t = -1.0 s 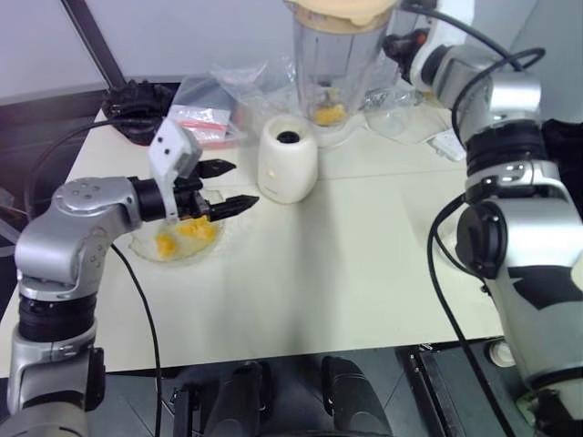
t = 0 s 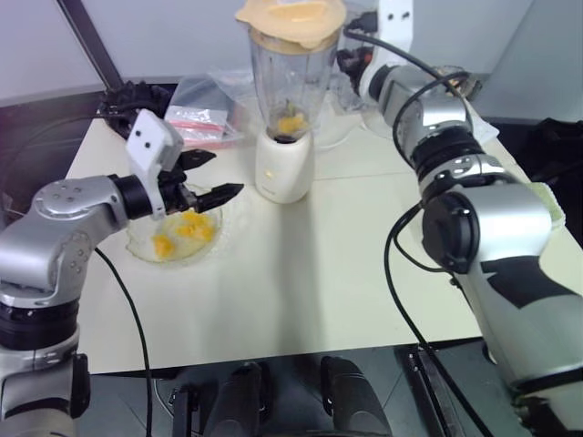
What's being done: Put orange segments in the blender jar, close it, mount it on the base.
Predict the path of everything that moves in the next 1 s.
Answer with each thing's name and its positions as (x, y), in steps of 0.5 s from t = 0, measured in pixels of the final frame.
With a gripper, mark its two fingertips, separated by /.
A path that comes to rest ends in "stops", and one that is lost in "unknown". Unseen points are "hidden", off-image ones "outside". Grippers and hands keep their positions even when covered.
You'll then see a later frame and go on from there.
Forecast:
clear blender jar with orange lid: (295, 64) (291, 76) (287, 83)
right gripper: (341, 44)/(337, 56) (334, 61)/(331, 76) (327, 69)/(322, 86)

